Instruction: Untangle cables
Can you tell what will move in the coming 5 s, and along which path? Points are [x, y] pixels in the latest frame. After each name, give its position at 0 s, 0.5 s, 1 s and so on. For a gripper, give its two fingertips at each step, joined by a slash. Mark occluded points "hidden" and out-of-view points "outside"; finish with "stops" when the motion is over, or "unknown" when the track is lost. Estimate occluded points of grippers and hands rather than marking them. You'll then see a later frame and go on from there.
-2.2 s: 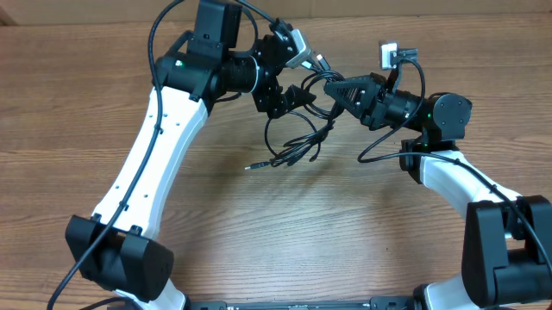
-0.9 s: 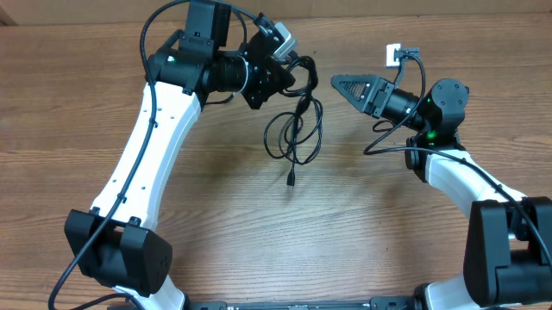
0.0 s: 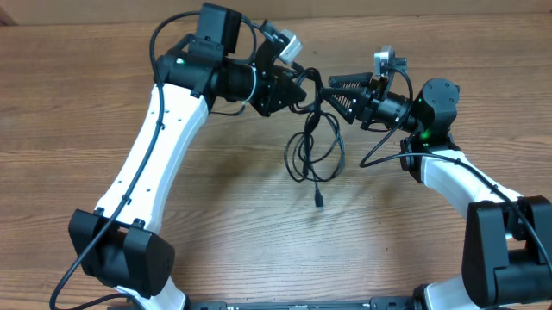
short black USB cable: [314, 134] [323, 135] [326, 134] [332, 136] [321, 134] [299, 126] [295, 117] [307, 120] [322, 135] [322, 145] [317, 150]
thin black cable: [311, 136] [319, 136] [321, 135] [328, 137] [317, 137] [293, 133] [287, 122] [301, 121] [315, 135] [315, 142] [311, 146]
long black USB cable: [314, 133] [322, 133] [325, 133] [330, 134] [319, 133] [297, 128] [290, 118] [304, 118] [319, 131] [319, 138] [316, 141]
robot's left gripper: [306, 96]/[306, 96] [310, 97]/[310, 97] [311, 98]/[311, 98] [319, 102]/[319, 102] [304, 88]/[304, 88] [287, 75]/[287, 75] [284, 81]/[284, 81] [295, 86]/[295, 86] [314, 113]/[314, 113] [316, 113]/[316, 113] [318, 114]/[318, 114]
robot's right gripper: [324, 91]/[330, 81] [326, 88]/[327, 86] [324, 92]/[329, 84] [326, 90]/[326, 90] [325, 95]/[325, 94] [322, 104]/[322, 104] [327, 99]/[327, 99] [328, 93]/[335, 87] [325, 104]/[331, 92] [321, 113]/[323, 102] [320, 107]/[320, 107]

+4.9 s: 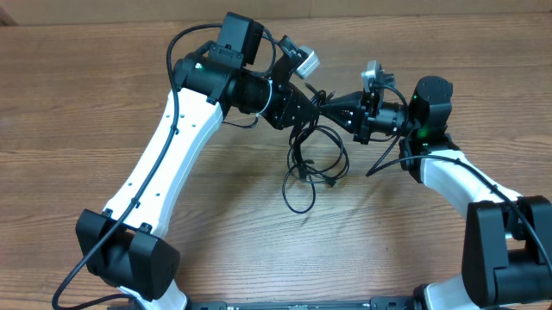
short black USB cable: [317, 150] [317, 151] [300, 153] [299, 148] [314, 152] [320, 160] [321, 165] [292, 160] [269, 154] [276, 139] [290, 122]
thin black cable: [310, 146] [311, 146] [297, 145] [293, 142] [309, 146] [313, 150] [312, 150] [285, 148] [266, 146] [271, 133] [277, 116]
long black USB cable: [316, 141] [316, 142] [302, 143] [298, 139] [313, 142] [317, 146] [316, 146] [290, 145] [271, 142] [276, 128] [282, 111]
robot's left gripper: [318, 114]/[318, 114] [312, 109]/[312, 109] [284, 98]/[284, 99] [295, 106]/[295, 107] [315, 118]/[315, 118] [307, 105]/[307, 105] [287, 98]/[288, 98] [275, 96]/[275, 96] [283, 112]/[283, 112] [279, 90]/[279, 90] [277, 91]/[277, 91]
robot's right gripper: [320, 107]/[320, 107] [320, 109]/[320, 109] [319, 113]/[319, 113] [316, 125]/[320, 105] [318, 113]/[320, 106] [319, 113]/[319, 113] [318, 117]/[318, 117] [317, 126]/[317, 126] [317, 122]/[319, 114] [317, 129]/[326, 123] [309, 129]/[322, 121]

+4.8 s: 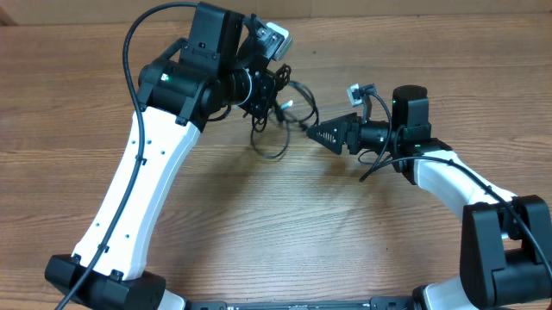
short black USB cable: [285, 119] [298, 126] [311, 133] [319, 123] [324, 114] [329, 112] [329, 111] [329, 111] [330, 110] [332, 108] [342, 124]
thin black cable: [276, 115] [278, 119] [280, 123] [295, 124] [307, 128] [313, 130] [314, 130] [311, 131] [311, 129] [313, 125] [290, 132]
long black USB cable: [280, 109] [285, 114] [290, 119] [303, 119] [314, 121] [320, 121] [321, 122] [319, 122] [319, 120] [321, 117] [306, 122]
robot's left gripper: [277, 87]/[278, 87] [284, 97]/[284, 97] [274, 103]/[274, 103] [236, 123]/[246, 129] [261, 130]/[265, 134] [268, 107]/[303, 123] [272, 105]/[312, 109] [291, 110]/[330, 115] [310, 107]/[316, 107] [307, 104]/[307, 104] [290, 105]/[291, 105]
robot's right gripper: [309, 133]/[321, 126] [308, 127]/[322, 116] [308, 125]/[308, 125] [325, 101]/[325, 101] [328, 90]/[328, 90] [331, 83]/[331, 83] [335, 82]/[335, 82] [335, 81]/[335, 81] [335, 80]/[335, 80] [332, 83]/[332, 83] [357, 90]/[357, 90]

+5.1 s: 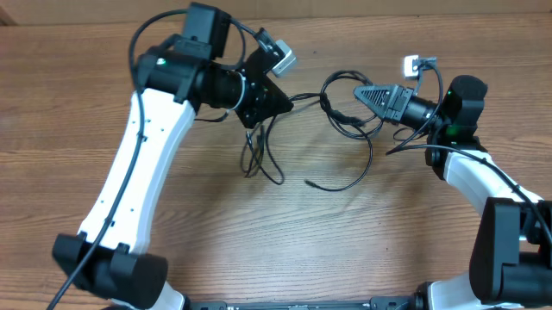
short black USB cable: [343, 126] [340, 123] [301, 119] [231, 114] [256, 128] [286, 143] [295, 145] [322, 138] [354, 129] [351, 119] [324, 124]
thin black cable: [286, 133] [275, 128] [246, 121] [202, 115] [223, 127] [246, 139] [255, 141] [266, 134] [273, 124] [247, 112] [216, 113]
long black USB cable: [304, 123] [295, 118] [264, 114] [214, 109] [237, 121] [263, 134] [270, 136] [284, 131] [296, 122] [274, 116] [230, 121]
robot's left gripper: [289, 104]/[289, 104] [268, 87]/[268, 87] [226, 71]/[226, 71] [210, 67]/[210, 67] [232, 81]/[233, 81] [260, 94]/[260, 94] [265, 95]/[265, 95] [259, 102]/[260, 102] [239, 89]/[239, 89] [184, 71]/[184, 71] [144, 67]/[144, 67]
robot's right gripper: [357, 94]/[357, 94] [356, 104]/[356, 104] [355, 104]/[356, 105] [361, 100]/[364, 103] [341, 113]/[345, 101] [310, 136]/[310, 112] [307, 130]/[307, 129] [343, 107]/[343, 107] [373, 121]/[373, 121] [383, 124]/[383, 124] [390, 125]/[390, 125]

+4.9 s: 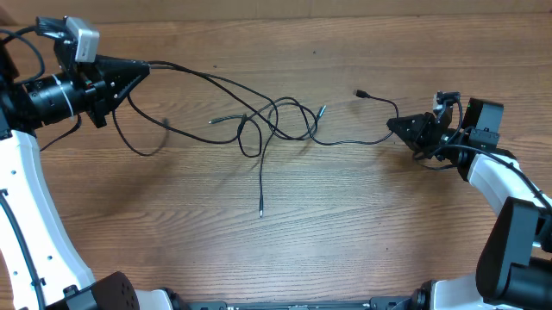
short black USB cable: [326, 123] [310, 131] [253, 151] [262, 154] [272, 155] [271, 155] [271, 155] [271, 156] [276, 147] [294, 156] [288, 161]
thin black cable: [217, 113] [209, 114] [197, 123] [211, 130] [220, 134] [221, 134] [221, 134] [220, 135] [225, 132] [236, 131] [227, 120]
long black USB cable: [231, 121] [224, 121] [211, 129] [231, 133] [243, 132] [244, 132] [244, 132] [243, 132] [247, 131] [252, 125] [242, 115]
robot's left gripper: [146, 67]/[146, 67] [144, 67]/[144, 67] [174, 68]/[174, 68] [208, 66]/[208, 66] [225, 71]/[225, 71] [226, 70]/[226, 70] [226, 70]/[226, 70] [226, 70]/[226, 70] [222, 70]/[222, 70] [214, 74]/[215, 74] [209, 71]/[209, 71]
robot's right gripper: [389, 124]/[389, 124] [390, 128]/[396, 135] [363, 121]/[369, 124] [297, 160]/[302, 146] [258, 175]/[268, 155] [243, 171]/[255, 149] [239, 174]/[248, 158] [243, 169]/[243, 169] [250, 142]/[250, 142] [274, 125]/[274, 125] [279, 115]/[279, 115]

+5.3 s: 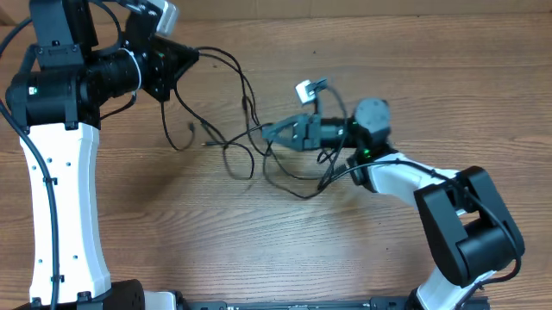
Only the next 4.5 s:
short black USB cable: [279, 162] [244, 167] [245, 165] [247, 164] [247, 164] [247, 164] [247, 164] [247, 164] [252, 159] [252, 159]
thin black cable: [219, 112] [197, 104] [187, 128] [179, 146] [179, 146] [179, 146] [179, 146] [179, 146] [183, 144] [190, 138]
long black USB cable: [234, 109] [213, 94] [221, 103] [236, 108] [236, 108] [236, 108] [236, 108] [231, 110] [252, 93] [310, 73]
robot's left gripper: [195, 52]/[195, 52] [181, 36]/[181, 37] [154, 50]/[199, 53] [164, 81]/[208, 84] [167, 89]/[210, 88] stops
robot's right gripper: [262, 137]/[262, 137] [260, 173]/[263, 175] [284, 142]/[301, 155] [308, 129]/[323, 144] [295, 115]/[311, 126] [266, 99]/[287, 109] [256, 100]/[272, 107] [256, 110]/[256, 110] [309, 62]/[309, 62] outside

